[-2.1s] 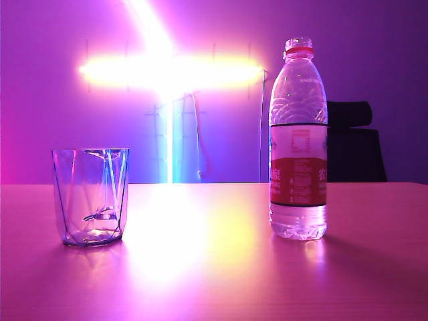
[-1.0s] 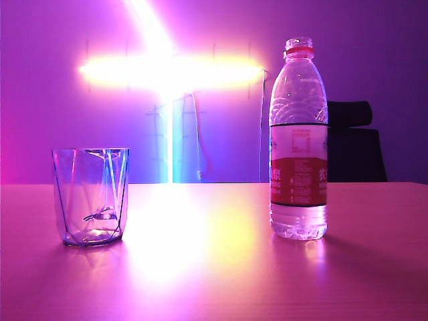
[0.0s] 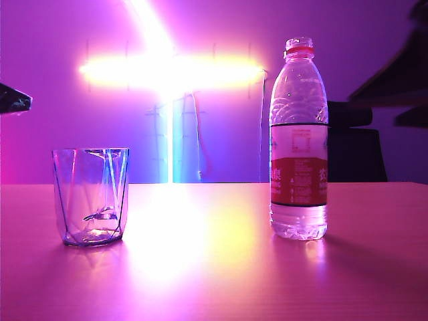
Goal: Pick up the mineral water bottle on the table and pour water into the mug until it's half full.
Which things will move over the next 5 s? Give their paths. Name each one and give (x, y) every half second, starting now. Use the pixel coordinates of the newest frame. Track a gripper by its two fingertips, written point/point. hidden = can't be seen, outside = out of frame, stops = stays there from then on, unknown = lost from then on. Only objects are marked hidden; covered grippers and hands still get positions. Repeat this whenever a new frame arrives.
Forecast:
clear water bottle with red label: (299, 140) (299, 140) (299, 140) (302, 139) (275, 120) (216, 108) (181, 129) (183, 130) (193, 128) stops
robot's left gripper: (19, 109)/(19, 109) (19, 109)/(19, 109) (19, 109)/(19, 109) (19, 109)/(19, 109) outside outside stops
robot's right gripper: (352, 97)/(398, 116) (298, 144)/(341, 151) (271, 158)/(310, 167) (277, 157)/(302, 162) (264, 110)/(289, 113) (195, 127)/(215, 115) (180, 157)/(192, 131) (198, 158)/(201, 128) (207, 152)/(208, 121) (208, 150)/(206, 119) (213, 147)/(209, 115)

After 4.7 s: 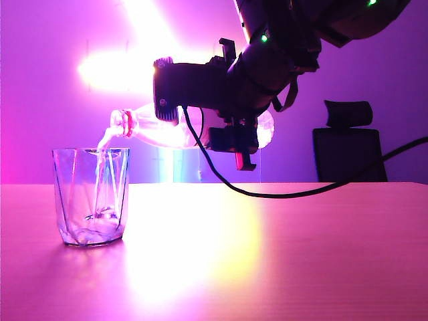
clear water bottle with red label: (193, 126) (196, 127) (198, 127) (199, 127) (200, 128) (200, 126) (195, 121) (190, 105) (204, 77) (262, 117) (290, 137)
robot's right gripper: (210, 147)/(207, 116) (213, 147)/(209, 115) (215, 146)/(211, 115) (216, 145)/(211, 114) (217, 145)/(212, 114) (217, 145)/(212, 113) (209, 144)/(209, 113) (185, 128)/(204, 104) (180, 89)/(212, 89) (242, 137)/(275, 144) (269, 154)/(303, 161)

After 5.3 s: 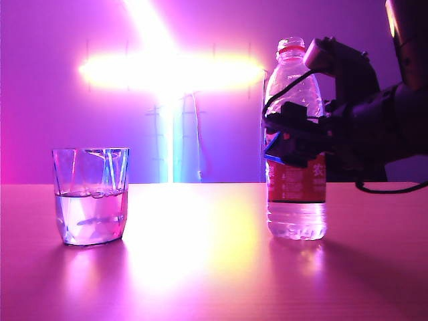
robot's right gripper: (266, 154)/(299, 161) (261, 155)/(298, 163) (267, 164)/(320, 175) (288, 125)/(338, 150) (313, 49)/(315, 51) (315, 38)/(316, 39) (312, 60)/(313, 60) (381, 91)/(382, 91) outside outside outside

